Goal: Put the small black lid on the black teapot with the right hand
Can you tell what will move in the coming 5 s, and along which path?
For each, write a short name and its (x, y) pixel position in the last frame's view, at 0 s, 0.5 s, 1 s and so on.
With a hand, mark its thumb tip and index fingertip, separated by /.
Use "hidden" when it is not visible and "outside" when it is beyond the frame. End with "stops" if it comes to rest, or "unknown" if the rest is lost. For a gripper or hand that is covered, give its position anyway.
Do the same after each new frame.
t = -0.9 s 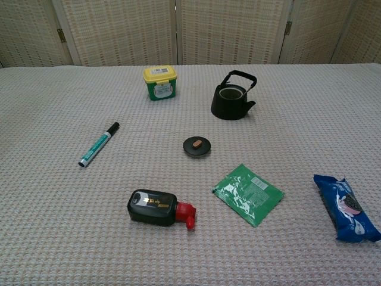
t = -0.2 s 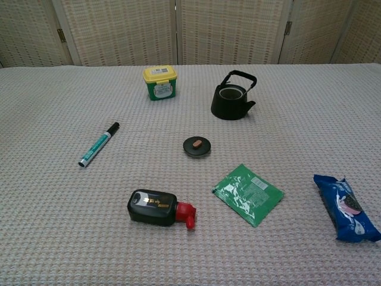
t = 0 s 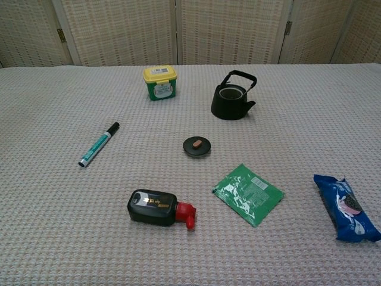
small black lid: (197, 147) (197, 147) (197, 147) (197, 147) (197, 147) (197, 147) (197, 147) (198, 147) (202, 134) (229, 91) (240, 80)
right robot hand: outside (301, 125)/(261, 71) (245, 135)/(206, 91) (215, 144)/(181, 113) (202, 154)/(173, 131) (201, 156)/(174, 137) (203, 158)/(178, 139) (204, 158)/(184, 144) (206, 147)/(189, 131) (232, 103)/(217, 87) (242, 92)/(229, 78)

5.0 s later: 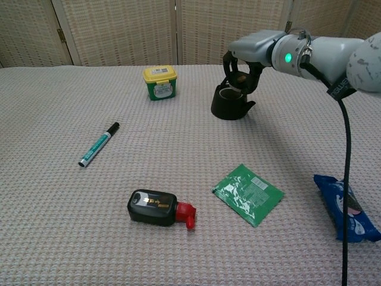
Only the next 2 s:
small black lid: (240, 80) (233, 86) (231, 92) stops
right robot hand: (242, 92)/(229, 78) (235, 97)/(222, 83) (239, 97)/(221, 77) (263, 88)/(242, 62) (277, 82)/(255, 53)

